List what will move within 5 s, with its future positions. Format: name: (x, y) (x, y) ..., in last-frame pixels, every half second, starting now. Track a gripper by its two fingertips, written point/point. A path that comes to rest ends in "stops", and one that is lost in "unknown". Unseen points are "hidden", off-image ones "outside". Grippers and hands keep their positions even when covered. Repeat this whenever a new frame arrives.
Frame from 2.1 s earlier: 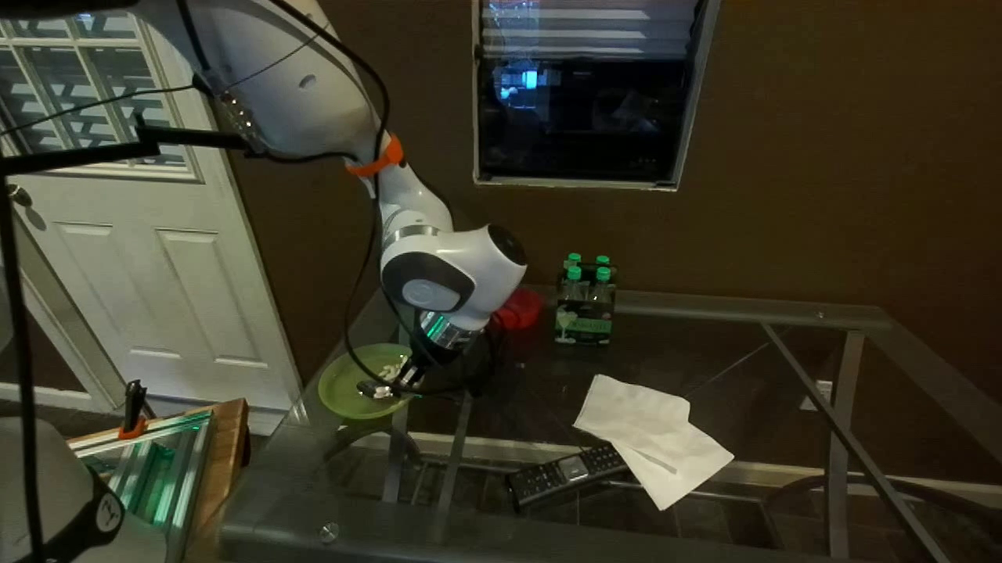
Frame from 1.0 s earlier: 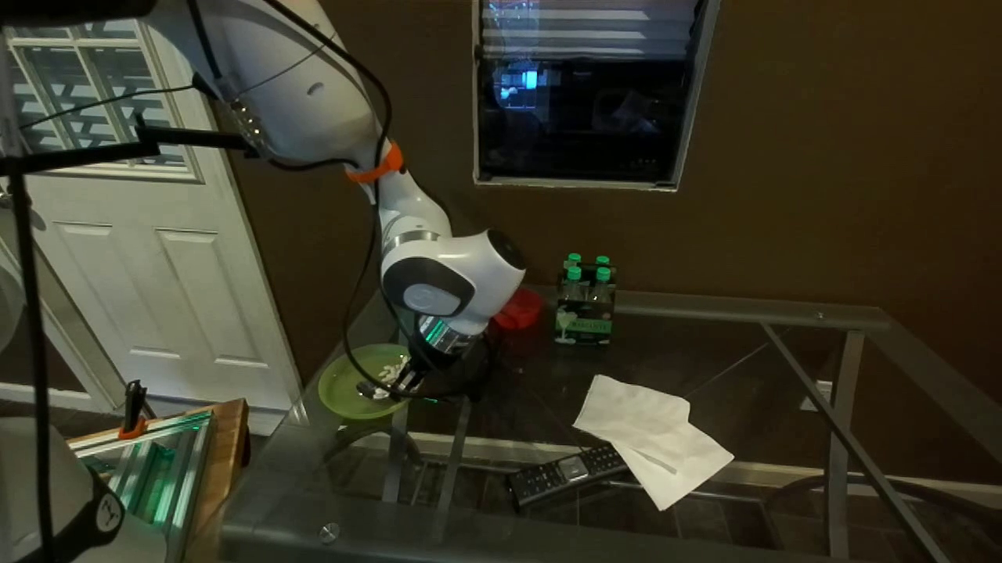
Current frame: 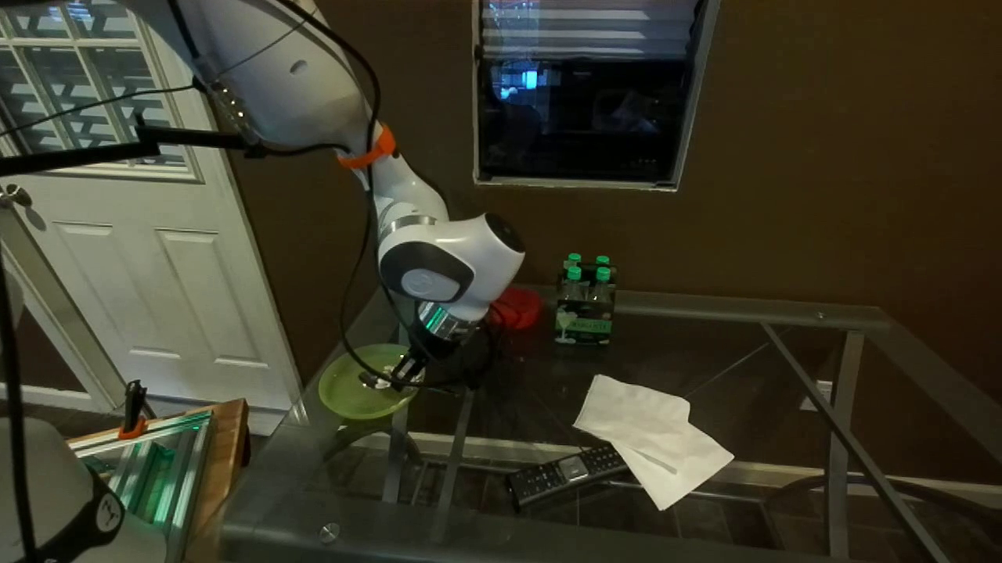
metal spoon: (406, 385) (416, 355) (441, 317) (461, 288) (469, 289) (496, 286) (513, 288) (520, 293) (524, 294) (520, 287) (522, 281)
spoonful of small white pieces: (380, 385) (389, 352) (416, 312) (439, 281) (448, 279) (479, 271) (503, 273) (512, 282) (515, 292) (509, 302) (505, 309)
gripper: (401, 386)/(398, 389) (400, 357)/(397, 359) (433, 315)/(429, 316) (452, 286)/(447, 287) (460, 291)/(455, 292) (495, 302)/(491, 302) (520, 303)/(516, 303) (525, 307)/(521, 308) (537, 297)/(533, 299) (530, 278)/(527, 281) (530, 281)/(527, 283)

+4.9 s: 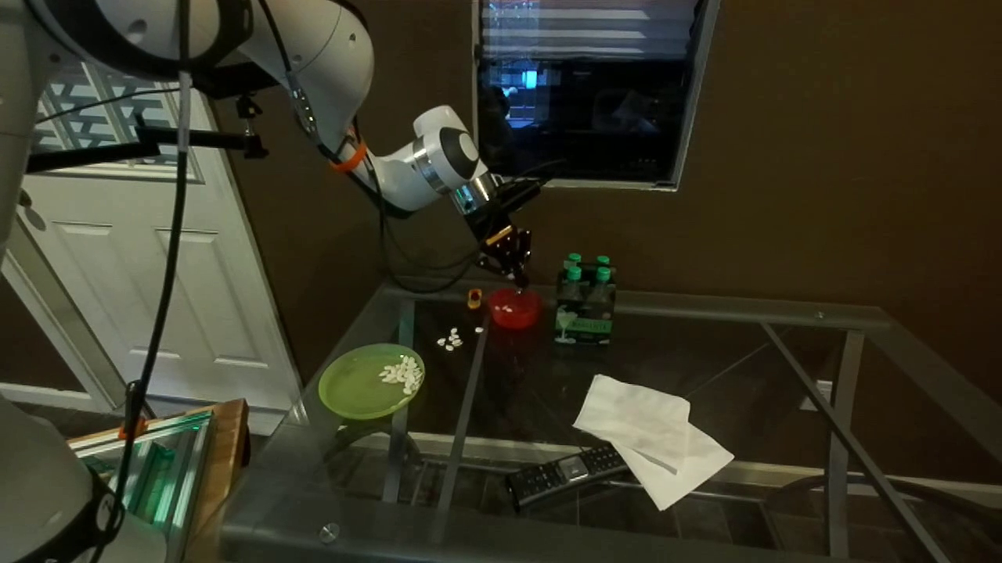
metal spoon: (518, 283) (531, 275) (515, 275) (502, 279) (498, 301) (503, 326) (510, 346) (514, 355) stops
gripper: (526, 282)/(523, 284) (542, 275)/(538, 277) (521, 281)/(516, 282) (508, 289)/(503, 290) (504, 306)/(499, 307) (504, 335)/(500, 336) (507, 349)/(503, 350) (510, 350)/(506, 351) (510, 355)/(506, 357) (510, 355)/(506, 357) (521, 347)/(499, 358)

